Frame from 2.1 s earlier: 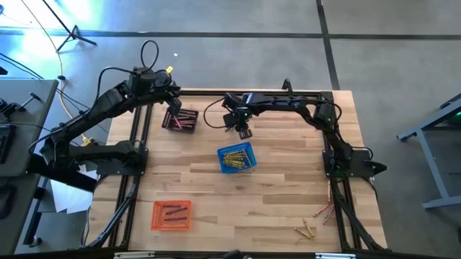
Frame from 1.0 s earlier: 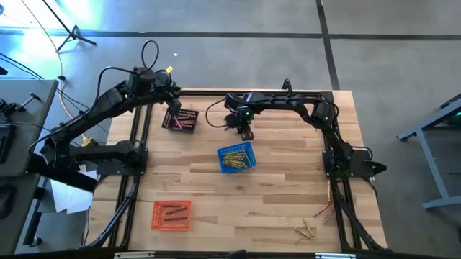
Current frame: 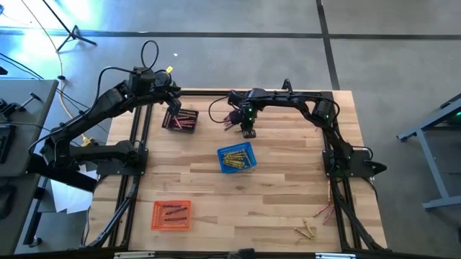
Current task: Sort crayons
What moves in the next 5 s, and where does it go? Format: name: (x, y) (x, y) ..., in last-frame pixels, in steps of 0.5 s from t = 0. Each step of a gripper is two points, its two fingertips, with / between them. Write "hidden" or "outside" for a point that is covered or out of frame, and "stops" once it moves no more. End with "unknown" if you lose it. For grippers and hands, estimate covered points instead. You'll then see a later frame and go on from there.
yellow crayon: (243, 128) hidden hidden hidden (243, 161) stops
robot's left gripper: (181, 89)/(183, 92) (181, 89)/(183, 92) (181, 88)/(183, 91) (181, 89)/(183, 91) (181, 90)/(183, 91) (180, 89)/(183, 91) (179, 87)/(182, 88) (176, 77)/(179, 79) (168, 67)/(172, 69) (164, 61)/(168, 63) (164, 54)/(167, 56)
robot's right gripper: (244, 131)/(244, 130) (243, 126)/(243, 126) (241, 142)/(241, 142) (242, 152)/(242, 152) (242, 156)/(241, 153) (260, 152)/(259, 148) (282, 134)/(285, 132) (312, 133)/(316, 134) (315, 126)/(319, 128) stops

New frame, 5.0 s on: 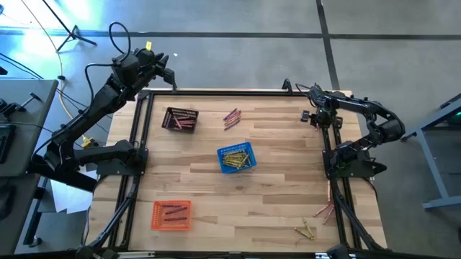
pink crayon: (318, 124) (317, 124) (300, 117) (269, 98) (236, 90) (207, 95) (190, 112) (184, 118) stops
robot's left gripper: (164, 54)/(167, 56) (164, 54)/(167, 56) (164, 62)/(168, 64) (166, 65)/(169, 66) (177, 67)/(180, 69) (184, 64)/(186, 66) (182, 56)/(184, 58) (182, 55)/(184, 58) (182, 57)/(185, 59) (182, 57)/(185, 59) (185, 63)/(187, 65)
robot's right gripper: (316, 129)/(319, 130) (315, 129)/(315, 129) (300, 122)/(300, 122) (269, 107)/(269, 107) (239, 95)/(239, 95) (201, 98)/(201, 98) (184, 111)/(184, 111) (183, 119)/(184, 115) (213, 104)/(216, 100) (233, 120)/(231, 115) (228, 127)/(226, 122)

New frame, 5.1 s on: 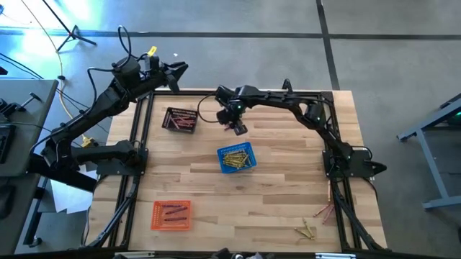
robot's left gripper: (185, 63)/(187, 65) (186, 64)/(188, 66) (186, 64)/(188, 66) (186, 64)/(188, 66) (186, 64)/(188, 66) (185, 63)/(188, 65) (186, 65)/(188, 67) (186, 67)/(188, 70) (185, 76)/(187, 79) (199, 94)/(202, 96) (211, 119)/(212, 122)
robot's right gripper: (229, 128)/(227, 123) (231, 128)/(229, 123) (238, 123)/(235, 118) (241, 123)/(239, 118) (240, 126)/(236, 122) (238, 126)/(234, 122) (237, 125)/(235, 122) (237, 124)/(235, 122) (234, 124)/(233, 123) (249, 116)/(249, 115) (269, 109)/(269, 108)

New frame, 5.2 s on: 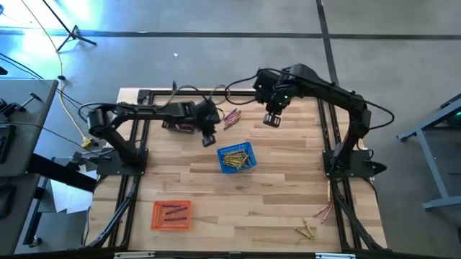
purple crayon: (230, 124) (230, 124) (230, 124) (230, 124) (230, 124) (230, 124) (230, 124) (230, 124) (230, 125) (225, 126) (200, 124)
robot's left gripper: (215, 128)/(216, 132) (224, 128)/(224, 131) (225, 127)/(226, 130) (226, 127)/(226, 130) (226, 127)/(227, 130) (226, 127)/(227, 130) (226, 130)/(228, 132) (227, 126)/(229, 129) (227, 127)/(228, 128) (230, 125)/(230, 125) (197, 126)/(197, 126)
robot's right gripper: (270, 111)/(271, 110) (286, 118)/(286, 117) (288, 133)/(288, 133) (281, 131)/(281, 131) (278, 130)/(278, 129) (277, 130)/(277, 129) stops

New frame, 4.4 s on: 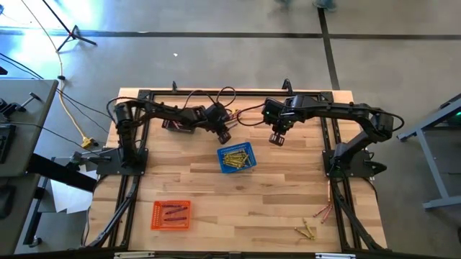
purple crayon: (230, 127) (205, 124) hidden hidden hidden hidden (172, 222) stops
robot's left gripper: (229, 129)/(229, 129) (207, 123)/(207, 123) (165, 165)/(166, 165) (167, 207)/(167, 207) (169, 219)/(170, 220) (173, 212)/(175, 216) (206, 145)/(208, 149) (228, 122)/(230, 125) (229, 120)/(231, 123) (229, 121)/(231, 126) (225, 123)/(227, 129)
robot's right gripper: (276, 130)/(276, 129) (275, 129)/(275, 128) (272, 128)/(273, 127) (271, 127)/(271, 127) (268, 130)/(269, 129) (269, 130)/(269, 129) (269, 130)/(269, 129) (274, 124)/(275, 124) (279, 116)/(279, 116) (289, 108)/(289, 107) (291, 104)/(292, 104)

